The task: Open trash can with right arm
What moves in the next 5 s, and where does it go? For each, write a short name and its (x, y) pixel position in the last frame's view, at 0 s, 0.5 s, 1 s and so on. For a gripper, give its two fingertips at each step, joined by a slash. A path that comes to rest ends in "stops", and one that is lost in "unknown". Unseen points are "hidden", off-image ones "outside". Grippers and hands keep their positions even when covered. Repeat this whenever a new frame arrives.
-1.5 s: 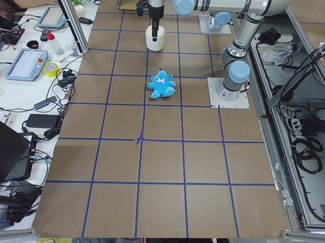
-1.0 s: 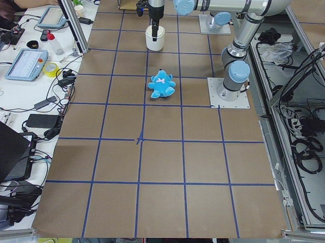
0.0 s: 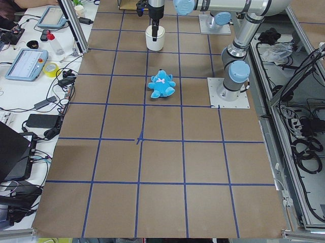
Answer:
robot's right gripper: outside outside outside (156, 7)/(157, 4) (165, 18)/(165, 18) (159, 19)/(159, 19) (155, 22)/(155, 22) (156, 25)/(156, 25) (159, 28)/(159, 28) (158, 25)/(158, 25) (158, 16)/(158, 16)

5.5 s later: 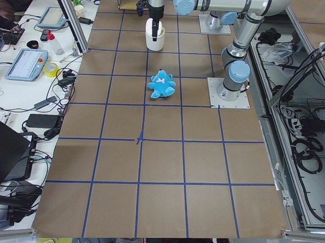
robot's right gripper: (157, 5)/(157, 5) outside outside outside outside outside outside outside outside stops

